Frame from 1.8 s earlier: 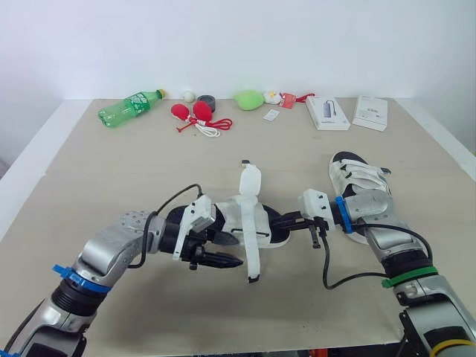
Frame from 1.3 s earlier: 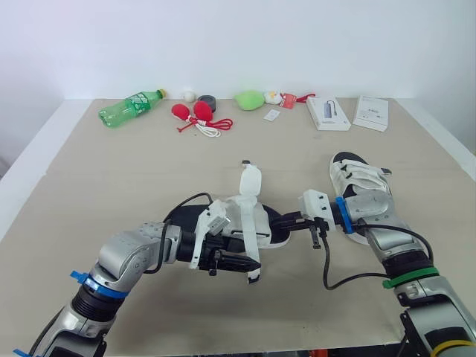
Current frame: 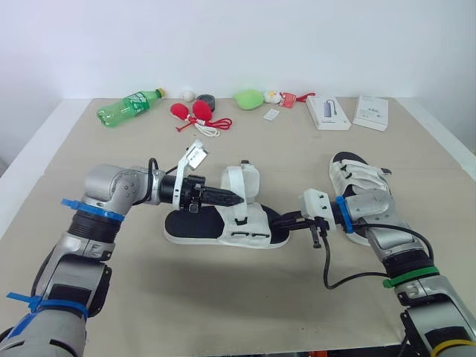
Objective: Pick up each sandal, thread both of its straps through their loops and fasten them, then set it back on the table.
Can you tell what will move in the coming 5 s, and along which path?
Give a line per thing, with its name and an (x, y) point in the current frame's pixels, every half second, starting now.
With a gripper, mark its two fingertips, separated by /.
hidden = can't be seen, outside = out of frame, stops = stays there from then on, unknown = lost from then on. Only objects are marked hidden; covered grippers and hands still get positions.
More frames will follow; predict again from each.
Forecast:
left gripper: (244, 200)/(242, 201) (245, 207)/(243, 208) (246, 210)/(243, 211) (245, 212)/(242, 212) (242, 216)/(240, 217) (243, 218)/(240, 219) (245, 217)/(242, 218) (245, 222)/(242, 222) (245, 227)/(242, 227) (244, 238)/(240, 232) (248, 225)/(244, 220)

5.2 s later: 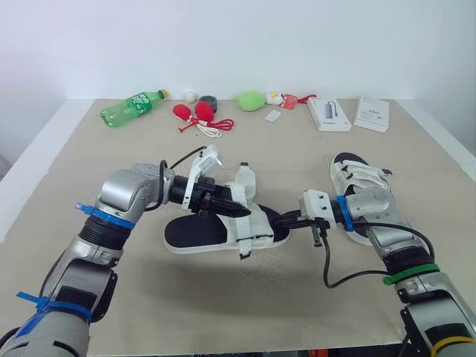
left gripper: (251, 213)/(248, 211) (251, 231)/(248, 230) (243, 246)/(241, 228) (223, 291)/(226, 267) (241, 273)/(237, 251) (245, 266)/(242, 259) (231, 283)/(231, 274) (210, 307)/(214, 281) (217, 284)/(231, 262) (233, 280)/(251, 263) (238, 277)/(247, 268)

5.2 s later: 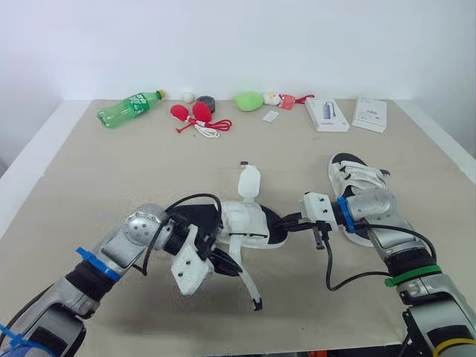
left gripper: (239, 274)/(242, 271) (241, 215)/(241, 215) (239, 196)/(237, 198) (232, 193)/(233, 196) (225, 187)/(233, 196) (239, 179)/(237, 181) (234, 192)/(232, 194) (232, 172)/(231, 173) (252, 178)/(249, 179) (273, 169)/(270, 171) (276, 159)/(273, 161)

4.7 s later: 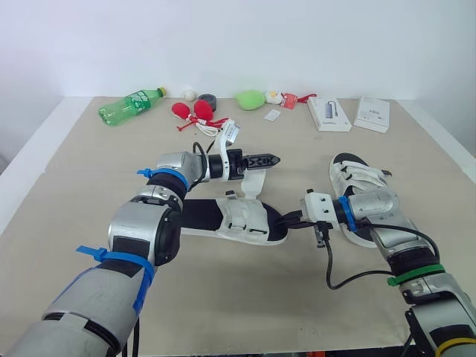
left gripper: (280, 159)/(277, 161) (273, 158)/(270, 161) (267, 179)/(267, 178) (261, 200)/(264, 196) (266, 193)/(269, 190) (261, 217)/(261, 209) (256, 241)/(254, 228) (259, 258)/(254, 240) (263, 257)/(260, 254) (254, 224)/(251, 224) (259, 215)/(256, 215)

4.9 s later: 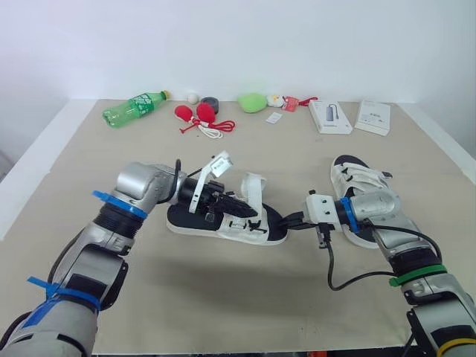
left gripper: (258, 214)/(255, 214) (262, 216)/(259, 216) (261, 222)/(258, 222) (261, 228)/(258, 227) (261, 234)/(259, 232) (260, 239)/(259, 237) (264, 213)/(257, 201) (269, 207)/(264, 200) (267, 217)/(263, 215) (260, 234)/(259, 220) (254, 251)/(254, 227)

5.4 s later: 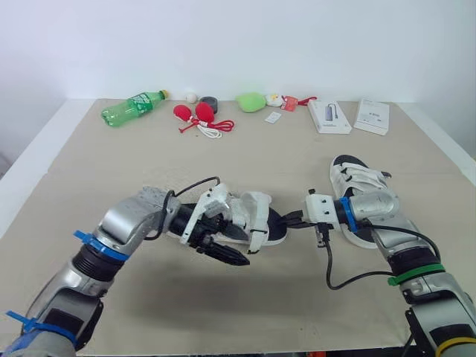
white strap sandal: (226, 220) (234, 209) (234, 209) (233, 210) (231, 213) (227, 218) stops
left gripper: (250, 263)/(248, 239) (255, 253)/(250, 229) (244, 248)/(239, 228) (251, 255)/(249, 251) (239, 277)/(238, 273) (236, 285)/(240, 274) (228, 280)/(249, 246) (239, 270)/(259, 251) (251, 267)/(262, 258) (266, 245)/(269, 242) (279, 213)/(277, 210)

